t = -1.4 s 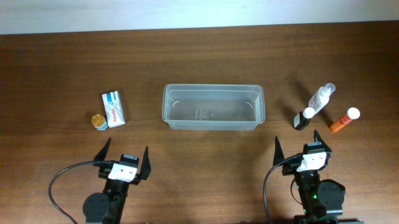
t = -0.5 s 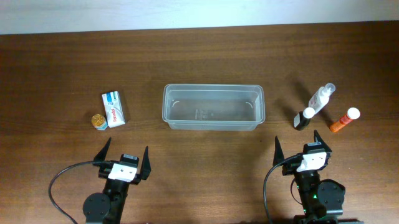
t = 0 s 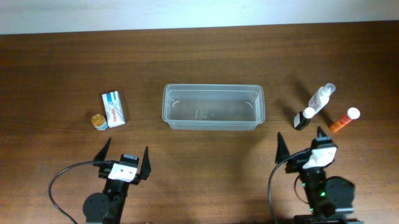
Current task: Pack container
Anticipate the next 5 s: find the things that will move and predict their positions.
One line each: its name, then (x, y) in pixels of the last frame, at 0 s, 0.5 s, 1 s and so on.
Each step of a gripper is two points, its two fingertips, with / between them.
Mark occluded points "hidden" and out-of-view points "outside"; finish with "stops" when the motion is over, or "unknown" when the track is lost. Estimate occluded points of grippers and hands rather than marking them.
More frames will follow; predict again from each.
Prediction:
white spray bottle: (321, 98) (321, 98) (321, 98) (321, 98) (321, 98) (321, 98) (320, 96) (320, 76) (295, 60) (265, 84) (247, 100)
robot's right gripper: (281, 132)/(315, 128) (304, 82)/(341, 82) (323, 78)/(357, 82) (309, 88)/(338, 91) (308, 90)/(332, 93) (312, 92)/(324, 93) (316, 92)/(320, 92) (322, 64)/(326, 64) (279, 50)/(283, 50) (241, 80)/(246, 78) (243, 90)/(247, 89)

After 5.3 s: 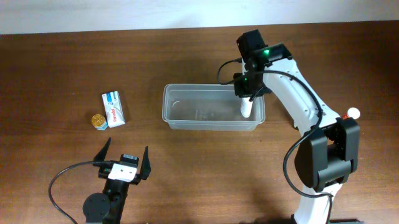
robot's right gripper: (243, 93)/(247, 93) (244, 90)/(248, 90) (242, 90)/(253, 91) (243, 79)/(258, 79) (277, 63)/(308, 67) (323, 64)/(357, 73) (362, 105)/outside (334, 116)/(363, 132) (293, 101)/(321, 102) (291, 105)/(316, 108) (292, 109)/(312, 114)

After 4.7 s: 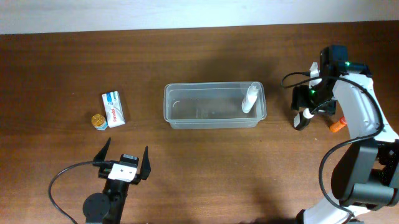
dark bottle with white cap: (304, 119) (304, 119) (304, 119) (302, 119) (301, 121) (313, 90) (264, 78) (240, 92) (237, 103) (240, 107) (243, 110)
robot's right gripper: (292, 107)/(314, 111) (291, 114)/(311, 118) (293, 112)/(308, 115) (297, 114)/(304, 115) (299, 117)/(303, 117) (311, 86)/(315, 86) (255, 76)/(259, 75) (234, 87)/(238, 86) (231, 96)/(235, 95) (234, 104)/(238, 104) (239, 106)/(242, 106)

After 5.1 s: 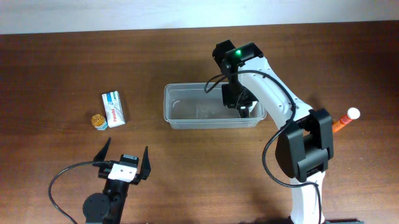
robot's right gripper: (239, 107)/(243, 106) (238, 106)/(242, 106) (235, 108)/(247, 107) (236, 109)/(248, 108) (236, 102)/(249, 101) (239, 97)/(253, 96) (291, 66)/(314, 69) (353, 85)/(379, 97) (346, 99)/(368, 111) (337, 108)/(357, 118) (337, 108)/(354, 118)

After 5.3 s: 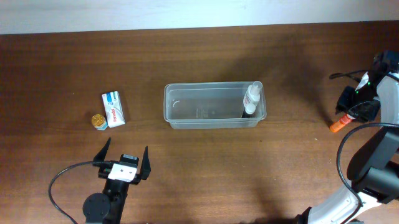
orange tube with white cap: (345, 120) (342, 121) (342, 110) (335, 97) (295, 85) (254, 73) (243, 82) (244, 84) (243, 85) (241, 87) (241, 91)
robot's right gripper: (337, 112)/(349, 119) (338, 114)/(345, 118) (345, 101)/(353, 105) (342, 85)/(350, 88) (300, 61)/(309, 62) (253, 58)/(261, 57) (238, 64)/(246, 63) (237, 67)/(245, 66) (235, 66)/(242, 65) (232, 73)/(239, 72) (233, 77)/(240, 76)

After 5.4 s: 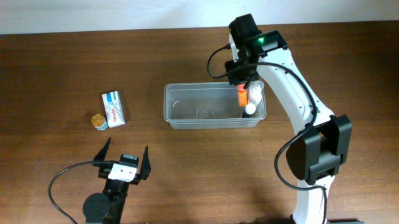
robot's left gripper: (112, 139)/(145, 147) (112, 139)/(145, 147) (112, 139)/(145, 147) (112, 139)/(145, 147) (112, 139)/(145, 147) (112, 139)/(145, 147) (112, 139)/(145, 147) (112, 139)/(145, 147) (112, 139)/(145, 147) (95, 130)/(133, 134) (98, 115)/(130, 115)
robot's right gripper: (234, 79)/(241, 77) (234, 79)/(241, 78) (235, 81)/(243, 79) (234, 79)/(242, 77) (232, 57)/(261, 51) (307, 44)/(341, 50) (336, 46)/(371, 57) stops

